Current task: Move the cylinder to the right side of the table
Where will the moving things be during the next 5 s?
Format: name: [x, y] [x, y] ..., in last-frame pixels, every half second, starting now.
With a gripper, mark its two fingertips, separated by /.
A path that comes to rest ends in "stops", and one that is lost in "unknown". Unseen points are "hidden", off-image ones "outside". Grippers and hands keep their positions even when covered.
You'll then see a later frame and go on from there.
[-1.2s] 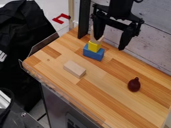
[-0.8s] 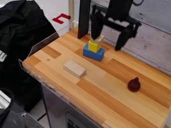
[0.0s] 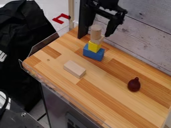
wooden cylinder: [96, 32] [96, 32] [96, 32] [96, 32] [95, 32] [94, 31] [90, 23] [89, 40] [97, 58] [111, 77] [113, 87]
black robot gripper: [87, 28]/[107, 37] [84, 26]/[103, 33] [84, 28]/[103, 35] [85, 30]/[102, 37] [85, 32]/[100, 37] [85, 32]/[97, 35] [81, 24]/[93, 29] [80, 40]/[92, 46] [87, 59]/[100, 65] [101, 77]/[114, 84] [104, 88]/[116, 95]

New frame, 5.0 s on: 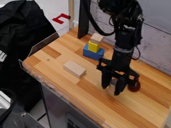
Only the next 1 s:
wooden cylinder: [113, 87] [111, 91] [110, 92]
black robot gripper: [104, 88]/[116, 95] [101, 92]/[115, 99] [98, 85]/[118, 94]

